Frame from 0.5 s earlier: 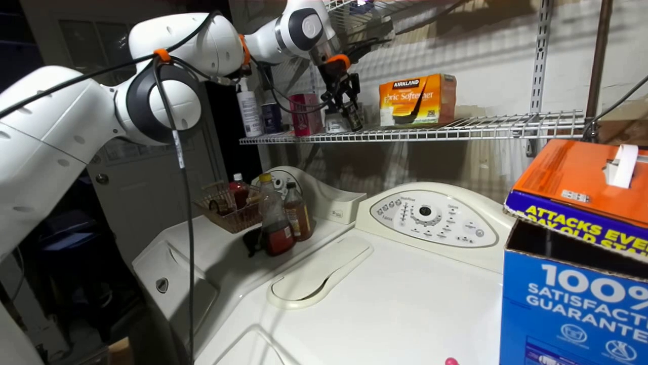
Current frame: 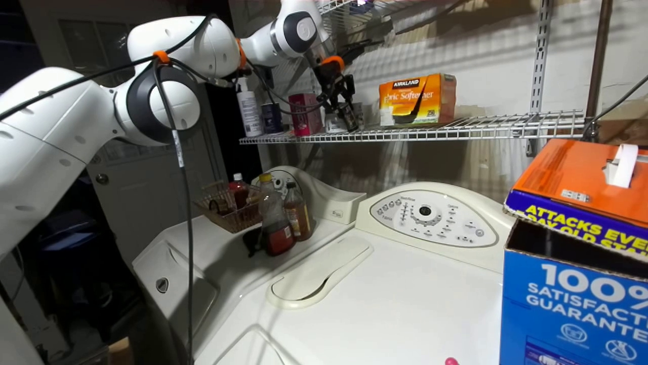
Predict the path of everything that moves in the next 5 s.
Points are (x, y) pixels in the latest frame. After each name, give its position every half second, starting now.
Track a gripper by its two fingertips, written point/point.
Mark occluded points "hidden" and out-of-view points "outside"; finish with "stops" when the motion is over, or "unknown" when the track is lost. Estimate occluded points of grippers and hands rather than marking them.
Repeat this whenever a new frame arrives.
small dark jar: (348, 117) (348, 117) (348, 117) (348, 116) (353, 111) (357, 109) (358, 114) stops
gripper: (352, 110)/(343, 117) (352, 109)/(343, 117) (352, 109)/(343, 116) (353, 108)/(344, 116) (358, 100)/(348, 107) (360, 100)/(352, 107) (361, 108)/(353, 115) (364, 106)/(356, 113) (364, 108)/(357, 115) stops

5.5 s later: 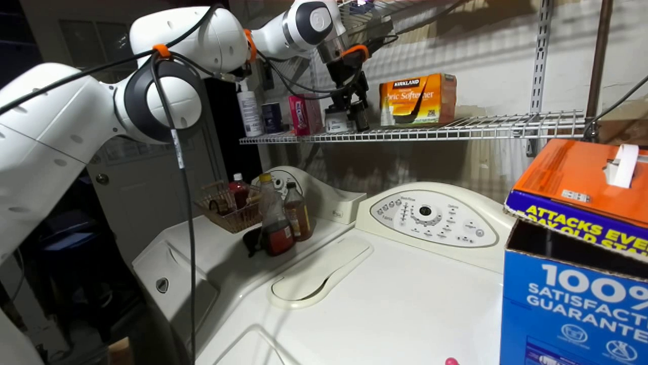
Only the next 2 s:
gripper: (367, 107)/(354, 119) (368, 104)/(352, 118) (370, 98)/(356, 114) (363, 91)/(347, 106) (329, 73)/(304, 80)

